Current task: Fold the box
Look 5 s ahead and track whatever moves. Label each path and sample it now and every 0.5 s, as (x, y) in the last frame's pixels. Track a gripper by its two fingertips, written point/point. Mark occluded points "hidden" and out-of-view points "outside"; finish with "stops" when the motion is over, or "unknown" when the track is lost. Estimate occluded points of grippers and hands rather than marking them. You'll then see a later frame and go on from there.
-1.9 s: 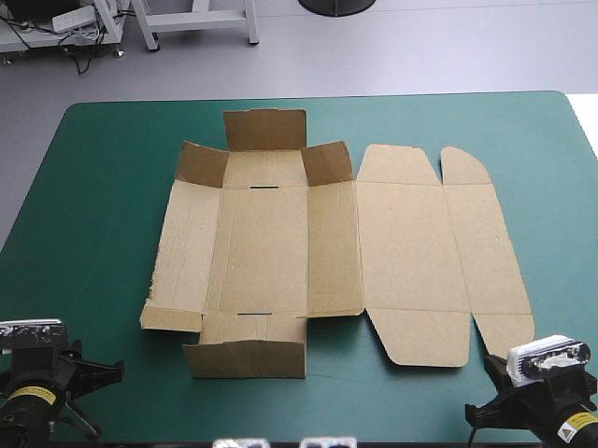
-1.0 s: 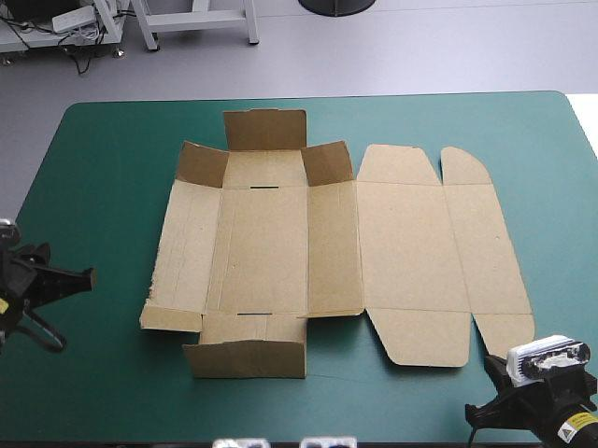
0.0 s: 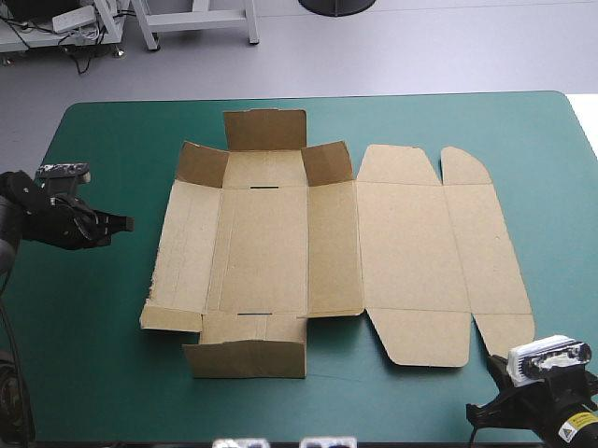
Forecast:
brown cardboard box: (332, 248) (332, 248) (332, 248) (332, 248) (332, 248) (333, 248) (340, 251) (331, 243) (331, 270) (353, 276) (336, 282)
left gripper: (110, 239)/(107, 243) (118, 242)/(117, 250) (130, 258)/(128, 267) (155, 268)/(147, 275) (176, 272)/(163, 279) (190, 267)/(175, 275) (204, 283)/(200, 287) (188, 271)/(182, 275) (163, 252)/(160, 256) (190, 215)/(187, 219) (204, 197)/(201, 201)

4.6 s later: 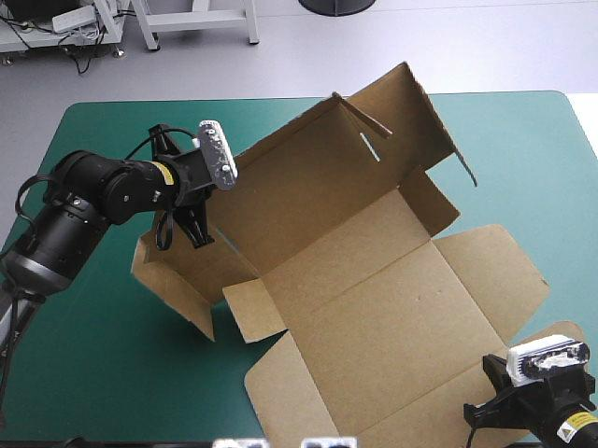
brown cardboard box: (356, 276) (333, 282) (311, 288) (295, 289) (290, 282) (285, 275) stops
left gripper: (194, 210)/(191, 214) (206, 195)/(203, 199) (217, 180)/(215, 184) (223, 169)/(222, 174) (221, 165)/(220, 171) (219, 161)/(218, 167) (218, 161)/(217, 167) (217, 161)/(216, 167) (218, 161)/(217, 167) stops
right gripper: (484, 358)/(490, 355) (484, 355)/(490, 351) (485, 351)/(490, 347) (482, 318)/(487, 313) (476, 240)/(479, 235) (469, 162)/(471, 157) (419, 100)/(419, 94) (395, 146)/(395, 141) (401, 170)/(400, 164) (393, 189)/(392, 184) (389, 198)/(387, 193)

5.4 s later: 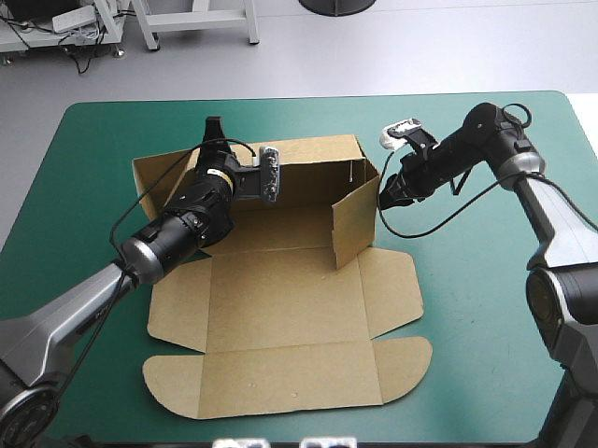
right gripper: (379, 208)/(377, 203) (383, 215)/(379, 210) (391, 215)/(388, 210) (418, 172)/(416, 166) (428, 143)/(427, 136) (412, 159)/(411, 152) (402, 176)/(401, 170) (389, 195)/(388, 189) (377, 214)/(374, 208) (372, 220)/(370, 213) (367, 222)/(364, 215)

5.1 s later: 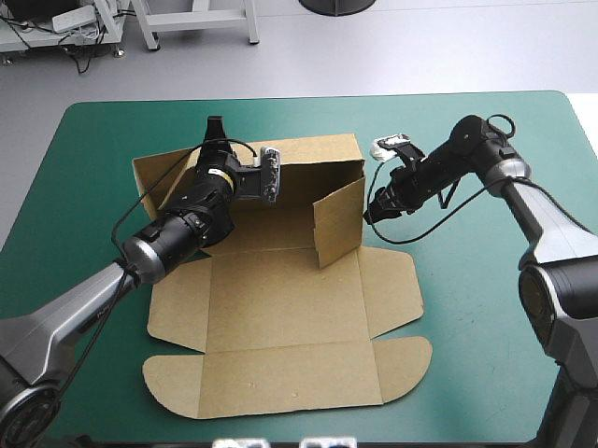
brown cardboard box: (279, 277) (278, 278) (277, 278) (274, 277) (279, 270) (280, 266) (281, 267) (290, 268) (296, 266) (307, 276) (332, 298)
left gripper: (223, 161)/(222, 167) (222, 161)/(221, 167) (221, 161)/(220, 167) (219, 161)/(218, 167) (217, 160)/(216, 166) (215, 160)/(214, 165) (216, 160)/(215, 165) (222, 158)/(221, 164) (234, 149)/(238, 171) (205, 154)/(212, 186) (123, 182)/(126, 204)
right gripper: (366, 222)/(363, 216) (359, 224)/(356, 218) (352, 225)/(349, 218) (345, 218)/(341, 211) (345, 202)/(341, 195) (342, 193)/(338, 186) (336, 175)/(341, 174) (336, 155)/(346, 156) (339, 148)/(349, 148) (350, 155)/(359, 154) (371, 170)/(380, 169)

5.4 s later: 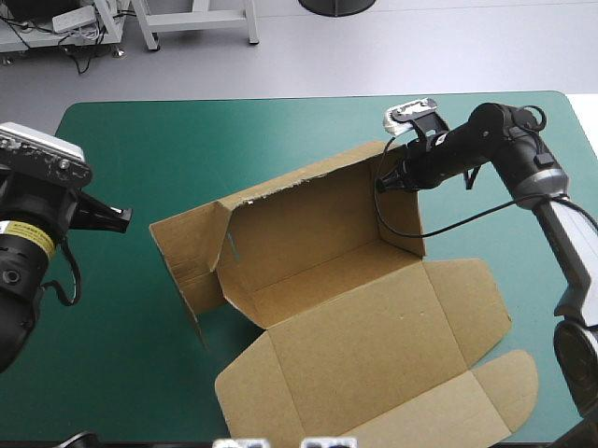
brown cardboard box: (349, 314) (352, 309) (355, 305) (357, 301) (359, 301) (359, 301) (359, 289) (362, 249) (364, 209) (365, 179) (366, 173)
left gripper: (64, 202)/(65, 217) (74, 206)/(75, 219) (85, 211)/(84, 221) (94, 215)/(92, 222) (95, 216)/(93, 222) (95, 216)/(93, 223) (97, 210)/(95, 216) (104, 193)/(103, 200) (112, 176)/(111, 183) (143, 146)/(143, 152) (174, 124)/(175, 130)
right gripper: (386, 181)/(394, 179) (382, 182)/(390, 180) (378, 183)/(386, 180) (374, 182)/(384, 177) (370, 170)/(390, 165) (373, 160)/(395, 157) (387, 168)/(407, 161) (409, 139)/(424, 134) (432, 111)/(441, 107) (455, 76)/(462, 73) (465, 63)/(473, 61)

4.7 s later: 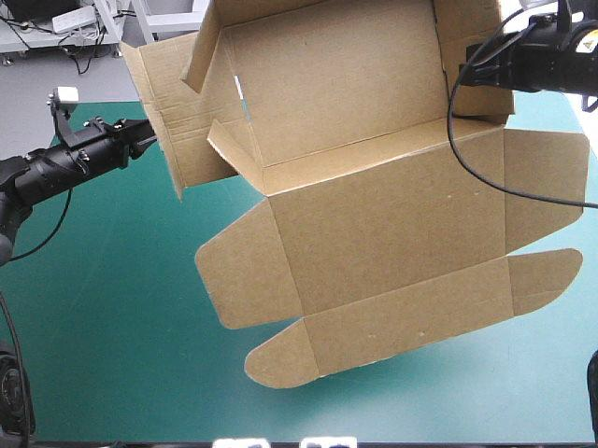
brown cardboard box: (364, 169) (367, 178) (369, 186) (372, 189) (374, 189) (376, 189) (353, 194) (330, 199) (313, 218) (312, 267) (301, 285)
left gripper: (168, 125)/(169, 131) (179, 124)/(180, 129) (189, 122)/(190, 128) (209, 121)/(210, 127) (219, 125)/(220, 132) (229, 130)/(230, 138) (215, 131)/(214, 139) (202, 132)/(198, 140) (195, 147)/(188, 153) (207, 187)/(200, 192) (213, 198)/(206, 201)
right gripper: (466, 56)/(474, 54) (464, 70)/(471, 68) (462, 84)/(469, 82) (461, 90)/(468, 88) (459, 91)/(467, 89) (458, 91)/(465, 90) (428, 96)/(436, 94) (399, 101)/(407, 99) (377, 114)/(384, 112) (362, 165)/(370, 162) (353, 197)/(361, 194)

